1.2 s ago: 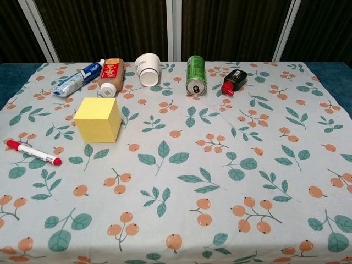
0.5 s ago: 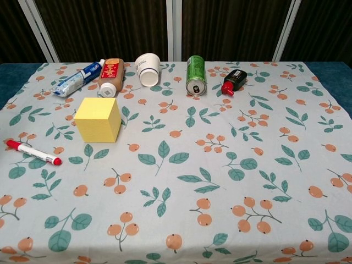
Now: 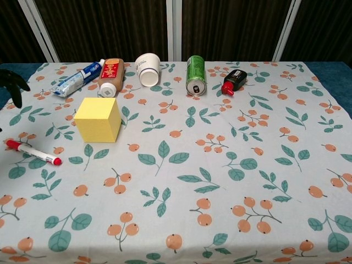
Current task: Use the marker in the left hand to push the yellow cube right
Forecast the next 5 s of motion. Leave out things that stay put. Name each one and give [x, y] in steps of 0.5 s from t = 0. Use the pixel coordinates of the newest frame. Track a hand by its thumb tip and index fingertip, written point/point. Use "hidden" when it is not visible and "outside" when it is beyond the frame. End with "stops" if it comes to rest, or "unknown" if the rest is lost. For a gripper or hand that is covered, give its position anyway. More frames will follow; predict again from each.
red and white marker: [34, 152] [34, 152] [34, 152] [34, 152] [34, 152] [34, 152] [34, 152] [33, 151] [30, 138] [39, 126] [58, 121]
yellow cube: [98, 119] [98, 119] [98, 119] [98, 119] [98, 119] [98, 119] [98, 119] [98, 119] [98, 119] [99, 119] [106, 119]
left robot hand: [1, 130]/[19, 106] [23, 161]/[43, 136] [23, 163]/[44, 140] [25, 159]/[38, 143] [26, 157]/[35, 145] [28, 157]/[34, 145] [30, 156]/[32, 145] [30, 155]/[30, 144] [26, 143]/[21, 133] [34, 132]/[29, 122] [55, 126]/[51, 116]

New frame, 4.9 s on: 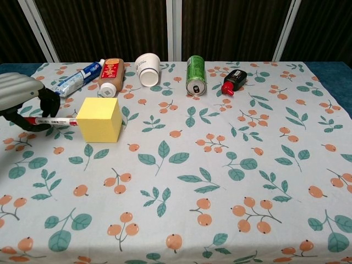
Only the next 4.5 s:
red and white marker: [52, 121] [83, 119] [106, 111] [114, 109] [117, 106] [141, 102] [159, 99] [131, 96] [81, 112] [69, 122]
yellow cube: [100, 119] [128, 117] [147, 110] [157, 107] [163, 106] [185, 103] [201, 99] [199, 102] [194, 106] [194, 106]
left robot hand: [49, 127]/[45, 116] [79, 123]/[76, 113] [99, 115]/[95, 106] [106, 114]/[101, 104] [111, 111]/[106, 103] [137, 107]/[132, 99] [155, 104]/[150, 95] [128, 101]/[122, 93] [74, 117]/[73, 108] [47, 121]/[47, 94]

